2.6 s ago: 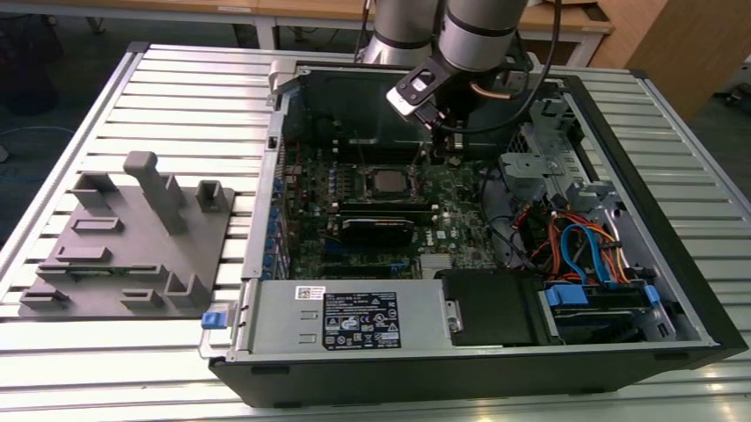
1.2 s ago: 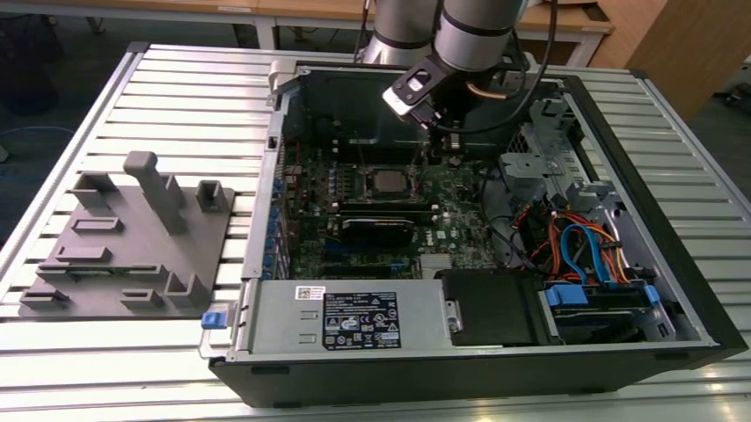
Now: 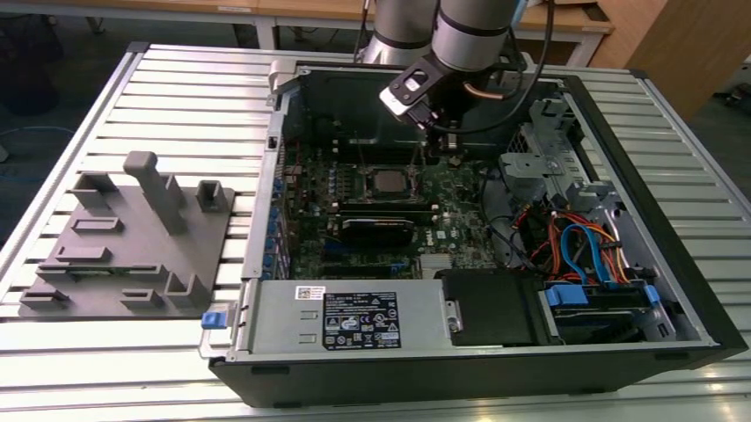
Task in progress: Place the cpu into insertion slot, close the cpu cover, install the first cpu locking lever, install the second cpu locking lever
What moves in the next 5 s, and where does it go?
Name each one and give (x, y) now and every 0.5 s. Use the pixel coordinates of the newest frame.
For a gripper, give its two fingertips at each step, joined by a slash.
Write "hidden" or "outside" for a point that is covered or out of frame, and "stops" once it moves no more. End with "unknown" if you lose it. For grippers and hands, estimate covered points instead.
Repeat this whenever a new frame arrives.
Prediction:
metal cpu socket cover: (418, 168) (417, 168) (416, 168) (415, 168) (415, 168) (414, 168) (414, 168) (412, 168) (408, 168) (405, 168) (402, 169)
gripper: (428, 171)/(428, 171) (427, 171)/(427, 171) (426, 171)/(426, 171) (425, 171)/(425, 171) (424, 171)/(424, 171) (424, 171)/(424, 171) (424, 171)/(424, 171) (420, 173)/(420, 173) (412, 175)/(412, 175) (404, 177)/(404, 177) (399, 179)/(399, 179)

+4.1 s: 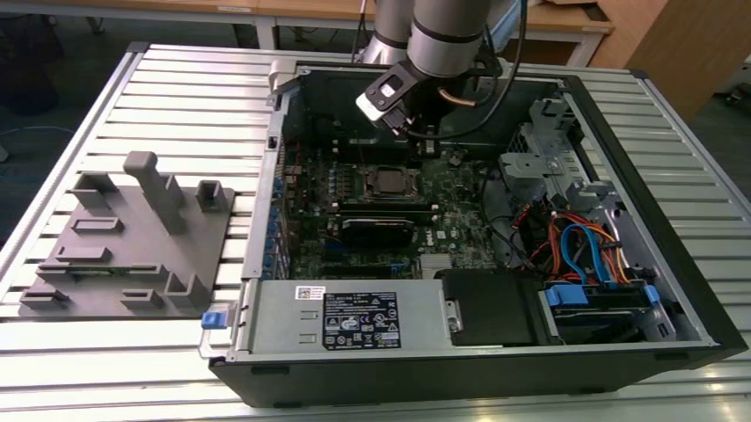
metal cpu socket cover: (407, 168) (404, 169) (401, 170) (398, 171) (395, 172) (393, 175) (392, 176) stops
gripper: (410, 175)/(410, 175) (403, 177)/(403, 177) (398, 179)/(398, 179) (392, 181)/(392, 181) (385, 182)/(385, 182) (380, 182)/(380, 182) (375, 184)/(375, 183) stops

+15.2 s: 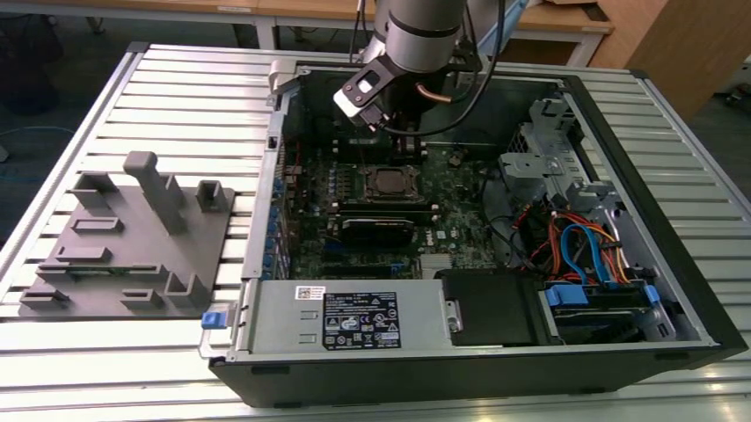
gripper: (395, 173)/(395, 173) (395, 173)/(395, 173) (393, 173)/(393, 173) (390, 173)/(390, 173) (390, 173)/(390, 173) (390, 173)/(390, 173) (390, 172)/(390, 172) (391, 167)/(391, 167) (392, 161)/(392, 161) (393, 156)/(393, 156) (393, 151)/(393, 151)

